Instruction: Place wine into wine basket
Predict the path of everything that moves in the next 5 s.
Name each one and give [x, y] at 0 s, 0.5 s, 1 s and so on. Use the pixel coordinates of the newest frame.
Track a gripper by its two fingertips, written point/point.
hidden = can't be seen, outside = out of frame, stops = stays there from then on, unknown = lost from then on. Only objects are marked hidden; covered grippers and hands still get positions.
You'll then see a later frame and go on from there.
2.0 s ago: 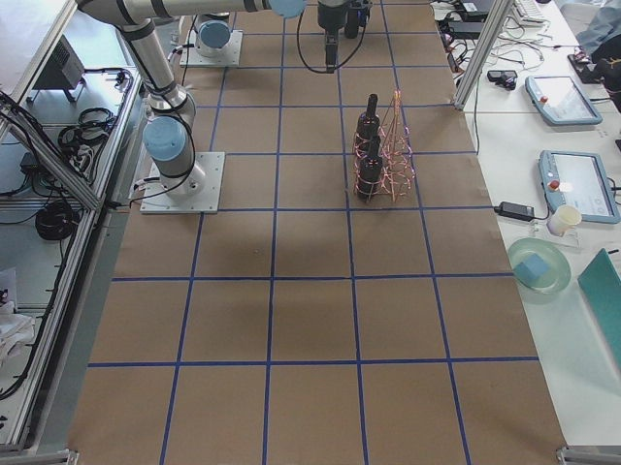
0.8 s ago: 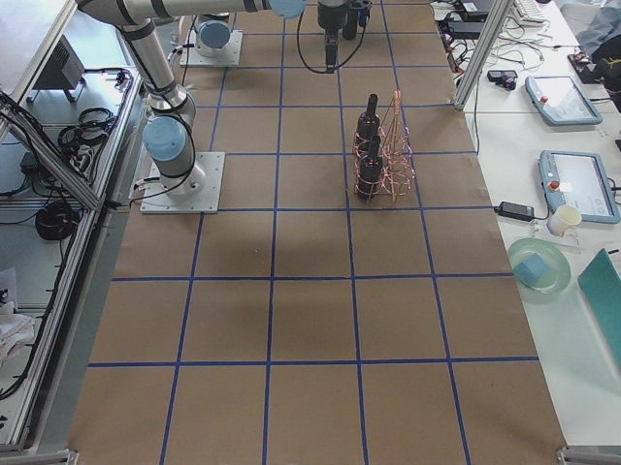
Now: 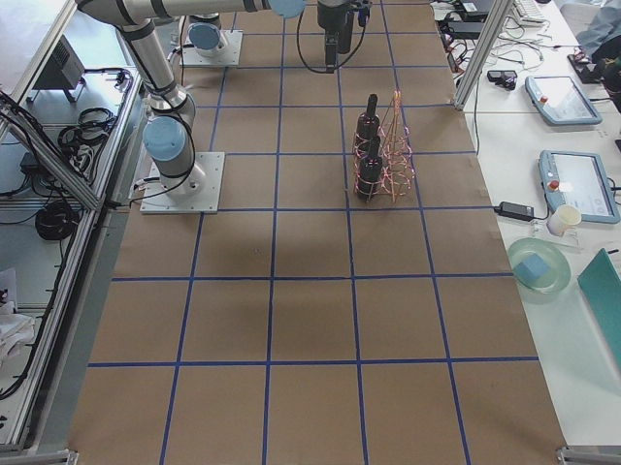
dark wine bottle: [343, 31] [331, 42] [318, 53] [305, 64] stops
robot's left gripper: [339, 4]/[339, 7] [315, 22]/[314, 26] [304, 33]/[304, 37] [303, 39]/[302, 43] [301, 39]/[300, 43] [309, 14]/[308, 25] outside outside stops
robot's right gripper: [331, 55]/[330, 74] [331, 55]/[330, 74] [331, 55]/[330, 74] [331, 55]/[330, 74] [331, 55]/[330, 74] [330, 55]/[329, 74] [331, 49]/[329, 68] [328, 17]/[326, 33] [311, 18]/[307, 32] [306, 28]/[302, 41] [305, 34]/[301, 44]

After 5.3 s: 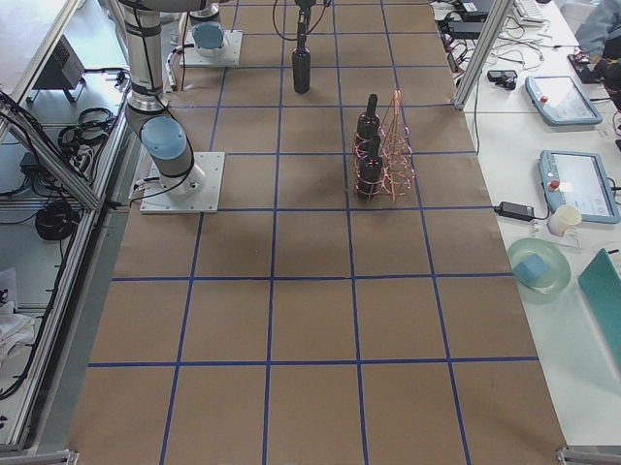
dark wine bottle: [302, 66] [306, 81] [311, 96] [315, 110] [339, 115] [364, 119] [379, 123] [378, 130] [369, 142] [366, 146] [366, 146]
robot's right gripper: [304, 37]/[302, 42] [306, 33]/[304, 38] [312, 43]/[311, 48] [321, 78]/[321, 85] [359, 78]/[359, 85] [379, 87]/[380, 94] [389, 93]/[390, 100] [388, 98]/[390, 104] [388, 98]/[388, 98] [387, 99]/[387, 99] [380, 102]/[381, 104]

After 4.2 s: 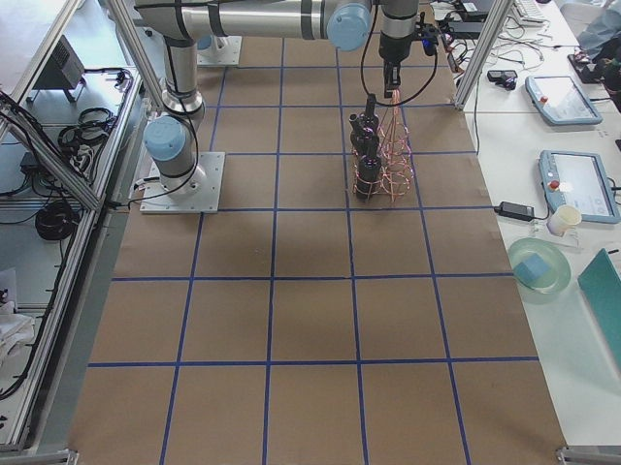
robot's right gripper: [388, 98]/[388, 98] [385, 100]/[385, 100] [377, 103]/[378, 110] [360, 104]/[366, 121] [351, 115]/[356, 131] [351, 121]/[353, 130] [354, 117]/[356, 125] [360, 111]/[362, 119] [366, 109]/[368, 116] [368, 109]/[371, 118] [371, 105]/[375, 117]

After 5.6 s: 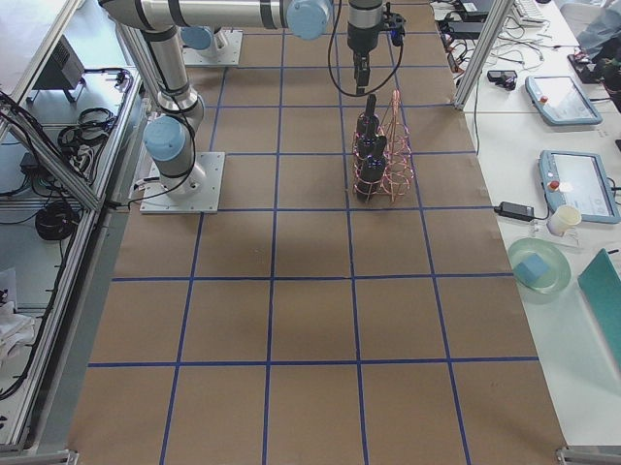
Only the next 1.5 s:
robot's right gripper: [354, 75]/[355, 89] [325, 53]/[323, 66] [325, 50]/[323, 66] [328, 46]/[326, 66]

